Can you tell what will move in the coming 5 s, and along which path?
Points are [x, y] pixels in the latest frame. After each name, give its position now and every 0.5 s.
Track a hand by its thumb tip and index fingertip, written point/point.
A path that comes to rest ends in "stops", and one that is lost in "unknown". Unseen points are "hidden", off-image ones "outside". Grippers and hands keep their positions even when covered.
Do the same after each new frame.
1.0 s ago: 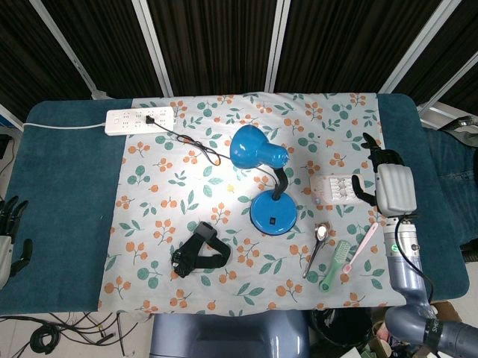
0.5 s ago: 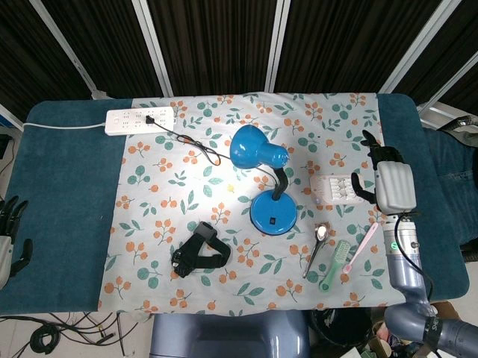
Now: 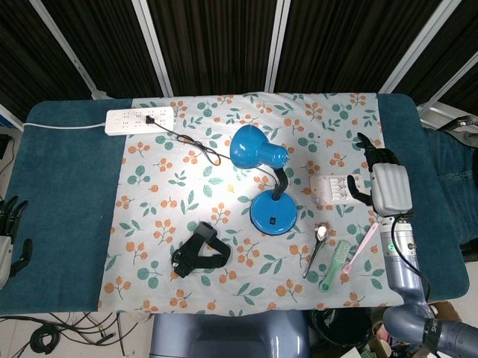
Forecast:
right robot hand: [350, 177]/[359, 134] [340, 197]/[342, 157] [321, 221]/[315, 188] [291, 245]/[279, 217] [285, 245]/[272, 219] [286, 247]/[273, 221] [287, 246]/[273, 221] [287, 246]/[273, 221] [287, 243]/[274, 218] [297, 232]/[289, 202] [336, 230]/[335, 188]

